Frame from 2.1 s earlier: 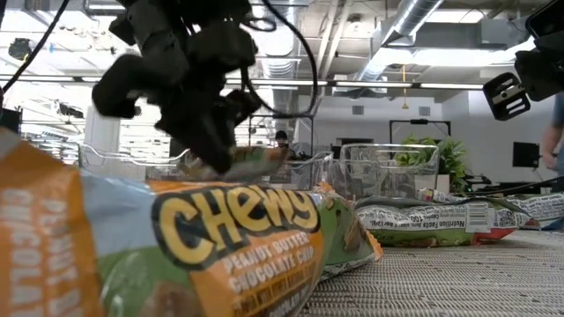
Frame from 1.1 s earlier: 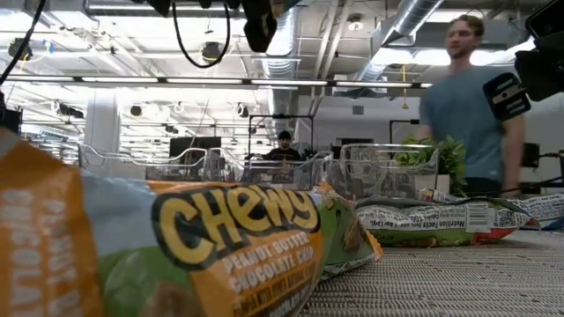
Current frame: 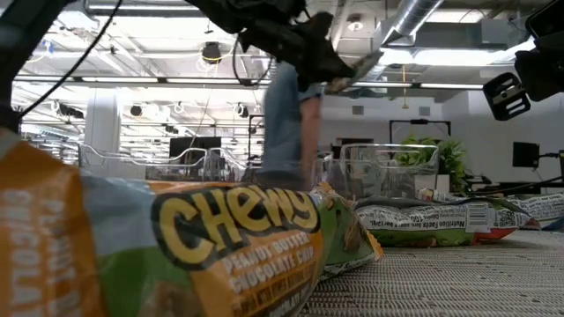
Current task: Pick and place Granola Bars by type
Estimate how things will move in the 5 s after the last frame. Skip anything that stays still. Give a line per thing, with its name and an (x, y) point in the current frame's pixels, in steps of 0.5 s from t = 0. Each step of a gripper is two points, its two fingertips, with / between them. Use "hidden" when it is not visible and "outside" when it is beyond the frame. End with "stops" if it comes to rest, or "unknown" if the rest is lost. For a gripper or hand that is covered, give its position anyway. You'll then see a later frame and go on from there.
green and orange granola bar: (355, 72) (371, 157) (377, 191) stops
robot's left gripper: (351, 78)/(353, 75) (371, 113)/(372, 112) (371, 120)/(372, 119) (378, 59)/(379, 54) (343, 48)/(345, 42) (251, 87)/(253, 81) (110, 93)/(112, 85) (26, 105)/(33, 96) outside outside outside

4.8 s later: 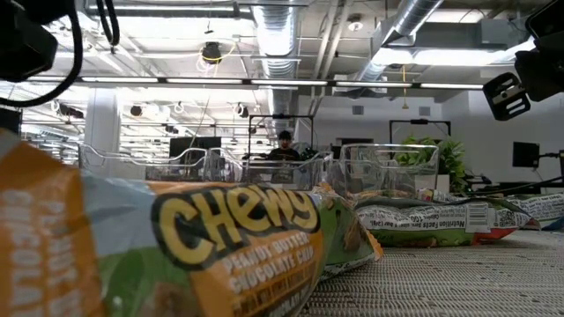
blue granola bar: hidden hidden hidden (14, 214) (24, 208) (50, 174) (168, 104) (232, 94) (238, 96) (205, 107) (173, 119)
orange Chewy peanut butter bar: (159, 247) (159, 247) (169, 247) (242, 247) (300, 247) stops
green and red granola bar: (438, 223) (438, 223) (441, 223) (460, 224) (476, 224) stops
robot's left gripper: outside outside outside outside outside (50, 175)/(61, 169) (164, 111)/(170, 104) (225, 92)/(230, 87) (230, 93)/(234, 90) (200, 104)/(204, 102) (171, 117)/(174, 116)

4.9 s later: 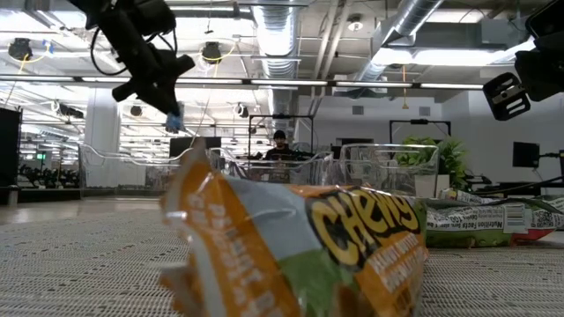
blue granola bar: (175, 118) (158, 125) (152, 149) (147, 172) (143, 191) stops
robot's left gripper: (173, 116)/(177, 115) (156, 123)/(159, 123) (139, 151)/(142, 151) (138, 155)/(143, 156) (162, 143)/(168, 142) (219, 57)/(218, 46) outside outside (199, 31)/outside (292, 101)/(295, 83) (284, 132)/(289, 123)

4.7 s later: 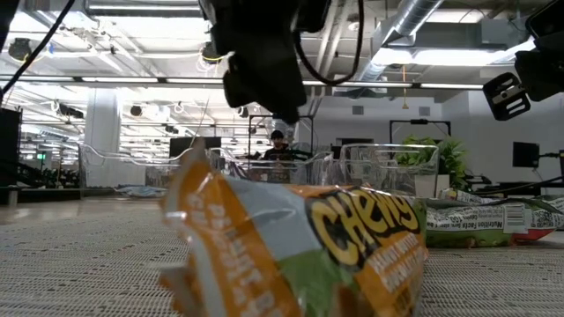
blue and orange granola bar: hidden hidden hidden hidden hidden hidden hidden (310, 185) (329, 106) (343, 50) (342, 41)
orange Chewy peanut butter bar: (300, 247) (300, 247) (300, 247) (300, 247) (300, 247) (306, 247) (323, 249) (333, 250) stops
green and red granola bar: (476, 224) (476, 224) (476, 224) (476, 224) (476, 224) (479, 224) (488, 225) (493, 225) stops
robot's left gripper: (296, 119)/(300, 104) (284, 152)/(289, 145) (301, 210)/(304, 200) (305, 176)/(310, 162) (291, 189)/(296, 181) (293, 216)/(299, 213) (301, 228)/(307, 224) (296, 218)/(298, 216) (330, 119)/(333, 114) (353, 41)/(357, 35) (345, 46)/(348, 41)

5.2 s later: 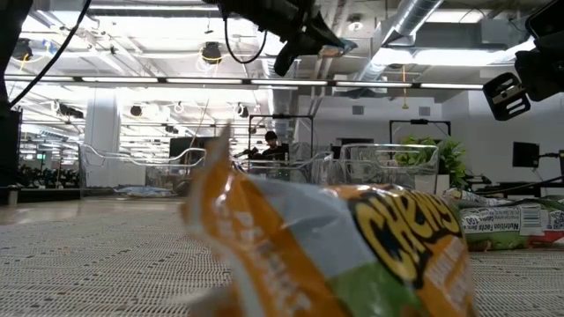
blue and orange granola bar: (337, 48) (342, 65) hidden hidden hidden hidden hidden hidden hidden hidden hidden
robot's left gripper: (339, 52)/(342, 48) (333, 69)/(335, 66) (360, 88)/(362, 86) (371, 113)/(372, 112) (371, 120)/(374, 119) (370, 115)/(376, 111) (357, 39)/(360, 30) (313, 64)/(316, 49) (180, 107)/(174, 90) (128, 94)/(113, 77) (127, 69)/(111, 53)

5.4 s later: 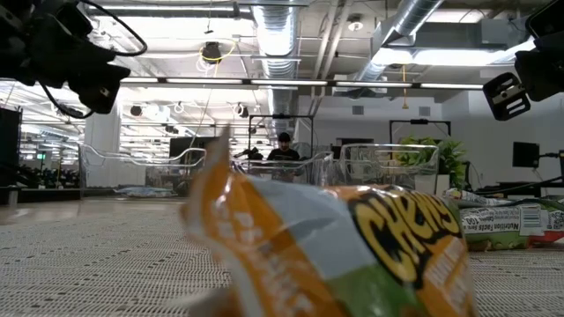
robot's right gripper: (534, 50)/(524, 56) (534, 50)/(523, 56) (535, 50)/(524, 56) (535, 50)/(524, 56) (535, 50)/(524, 56) (495, 10)/(488, 18) (423, 15)/(422, 22) (402, 111)/(403, 112) (399, 152)/(404, 150) (403, 187)/(407, 182) (406, 206)/(410, 200)

